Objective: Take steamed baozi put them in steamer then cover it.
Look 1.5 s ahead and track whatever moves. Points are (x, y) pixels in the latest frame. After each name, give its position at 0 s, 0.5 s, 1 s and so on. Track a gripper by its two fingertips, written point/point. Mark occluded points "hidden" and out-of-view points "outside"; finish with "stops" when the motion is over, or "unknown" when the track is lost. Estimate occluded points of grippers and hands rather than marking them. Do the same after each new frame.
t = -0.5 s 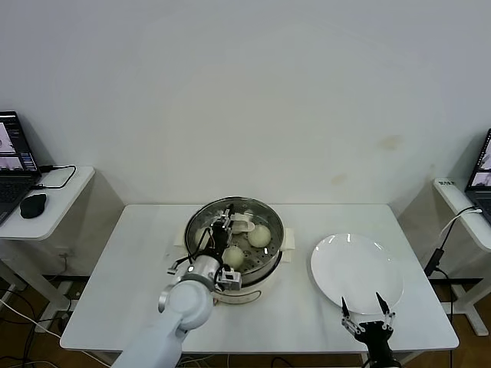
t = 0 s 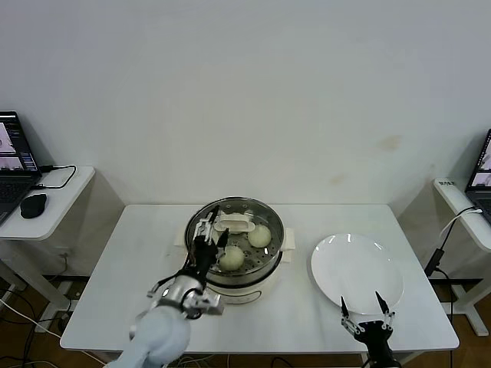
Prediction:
left gripper: (218, 205)/(228, 228) (162, 239)/(196, 259) (141, 264)/(175, 274) (119, 288)/(155, 289)
right gripper: (341, 296)/(376, 291) (341, 298)/(375, 292) (332, 302)/(366, 296) (323, 305)/(358, 300)

